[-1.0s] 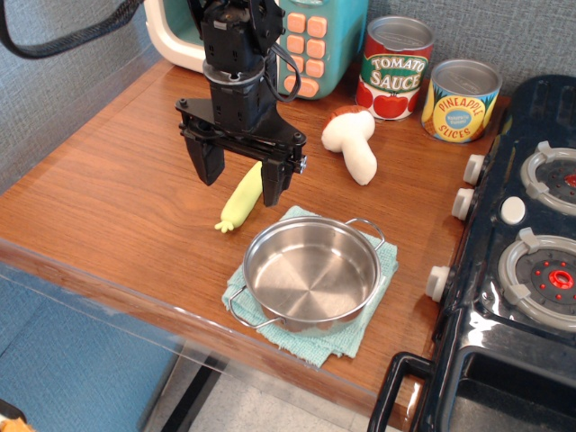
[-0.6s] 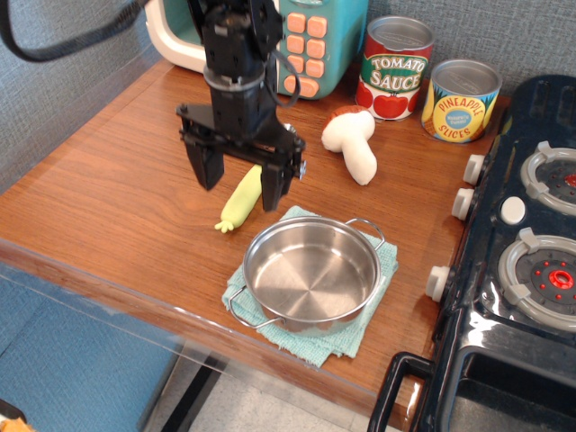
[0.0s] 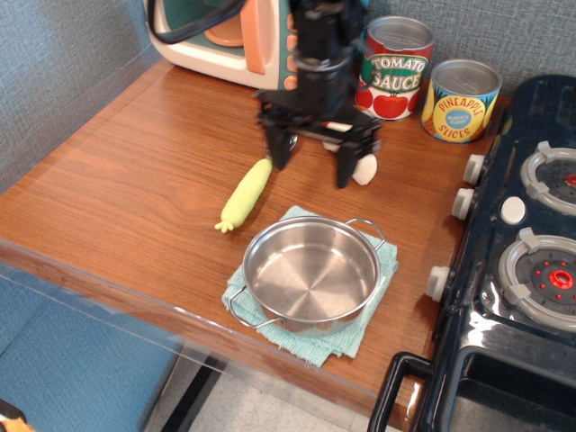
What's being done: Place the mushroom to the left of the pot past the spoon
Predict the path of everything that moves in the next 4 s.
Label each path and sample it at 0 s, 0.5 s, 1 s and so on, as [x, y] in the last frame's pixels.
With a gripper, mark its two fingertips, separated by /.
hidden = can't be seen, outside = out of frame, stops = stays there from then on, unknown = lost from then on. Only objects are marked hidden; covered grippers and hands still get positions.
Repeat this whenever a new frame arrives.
white plush mushroom with red-brown cap: [351, 142] [351, 143] [353, 144] [339, 144] [263, 133] [188, 122] [149, 149] [126, 187] [129, 225]
black robot gripper: [280, 168]/[342, 186] [319, 146]/[380, 157] [330, 167]/[373, 174] [322, 180]/[350, 185] [242, 169]/[266, 174] [162, 157]/[182, 162] [115, 187]/[134, 194] [85, 219]/[107, 231] [85, 213]/[131, 243]

